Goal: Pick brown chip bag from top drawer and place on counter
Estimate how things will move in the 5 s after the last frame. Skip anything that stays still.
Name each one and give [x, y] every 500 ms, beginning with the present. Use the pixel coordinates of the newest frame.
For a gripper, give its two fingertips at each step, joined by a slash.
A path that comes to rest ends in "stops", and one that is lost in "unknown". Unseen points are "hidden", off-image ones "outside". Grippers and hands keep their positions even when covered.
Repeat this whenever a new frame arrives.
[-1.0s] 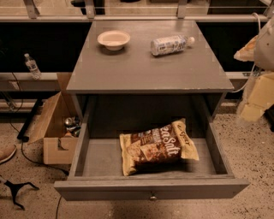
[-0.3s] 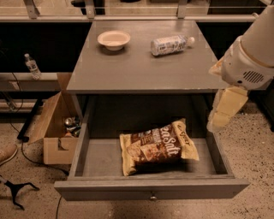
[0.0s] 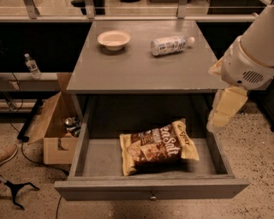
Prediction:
brown chip bag: [157, 147] [157, 147] [157, 147] [157, 147] [157, 147] [157, 147] [157, 147] [157, 148] [157, 150] [174, 131] [191, 114]
robot gripper: [212, 129]/[209, 71] [199, 138]/[192, 84] [187, 148]/[178, 96] [177, 151]/[169, 104] [173, 153]/[165, 108] [169, 157]/[160, 114] [165, 161]/[155, 120] [163, 161]/[155, 127] [160, 158]/[156, 139] [173, 137]/[171, 126] [191, 120]/[190, 109]

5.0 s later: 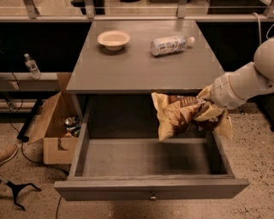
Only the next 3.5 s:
brown chip bag: [191, 114] [192, 107] [198, 86] [193, 70] [188, 53] [185, 51] [183, 52] [186, 53]
robot gripper: [191, 120]/[190, 109] [193, 113]/[192, 102] [199, 92]/[197, 80] [194, 76]/[192, 65] [188, 59]/[188, 50] [185, 56]/[185, 48] [181, 53]/[181, 45] [185, 58]/[197, 26]

